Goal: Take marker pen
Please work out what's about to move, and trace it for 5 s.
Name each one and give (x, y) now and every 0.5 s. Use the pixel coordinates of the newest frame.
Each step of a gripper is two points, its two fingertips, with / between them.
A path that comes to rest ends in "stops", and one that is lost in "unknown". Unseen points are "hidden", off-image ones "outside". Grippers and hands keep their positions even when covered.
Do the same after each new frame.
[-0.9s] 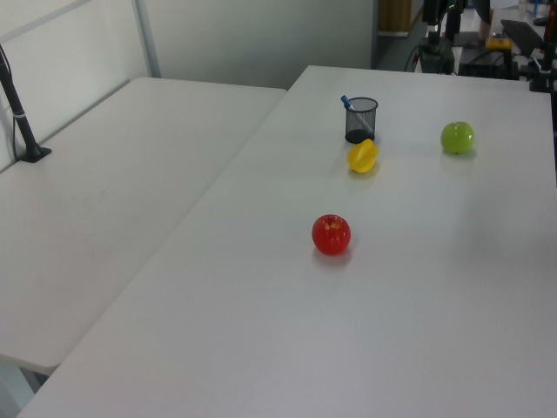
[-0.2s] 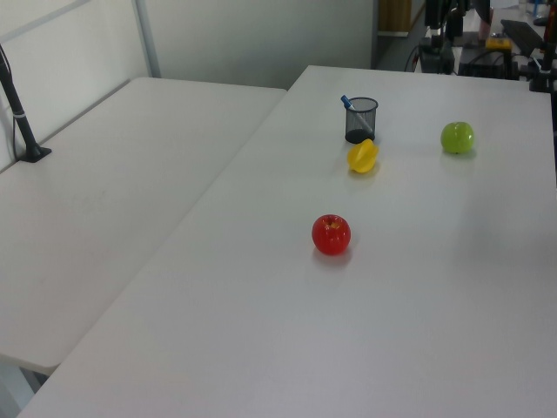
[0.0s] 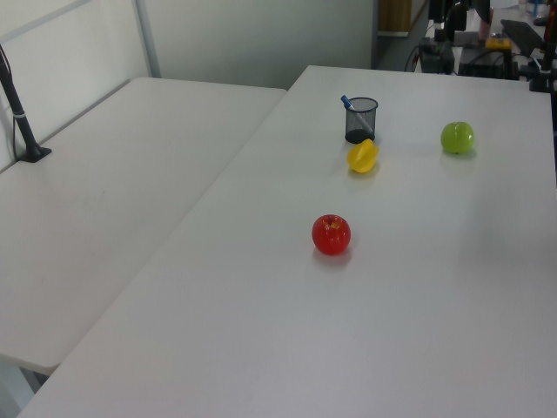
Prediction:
gripper: (459, 30)/(440, 41) (446, 33)/(427, 40) (432, 32)/(418, 39) (395, 44)/(380, 52) (379, 63)/(365, 73) (376, 71)/(365, 81) (360, 80)/(349, 91) (352, 89)/(344, 99) (347, 88)/(341, 95) (347, 90)/(342, 97) (346, 93)/(343, 96)

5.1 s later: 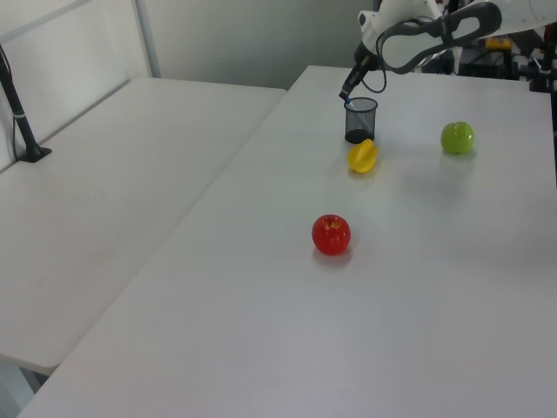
blue and white marker pen: (357, 115) (356, 111) (352, 84) (364, 68) (390, 98) (415, 149) (420, 183) (418, 193) (416, 200) stops
gripper: (346, 93)/(343, 96) (345, 91)/(343, 95) (341, 60)/(339, 63) (352, 36)/(349, 38) (370, 72)/(368, 74) (389, 133)/(387, 135) (392, 171)/(390, 174) (390, 181)/(388, 184) (390, 176)/(381, 187) (397, 115)/(381, 129) (429, 71)/(413, 84)

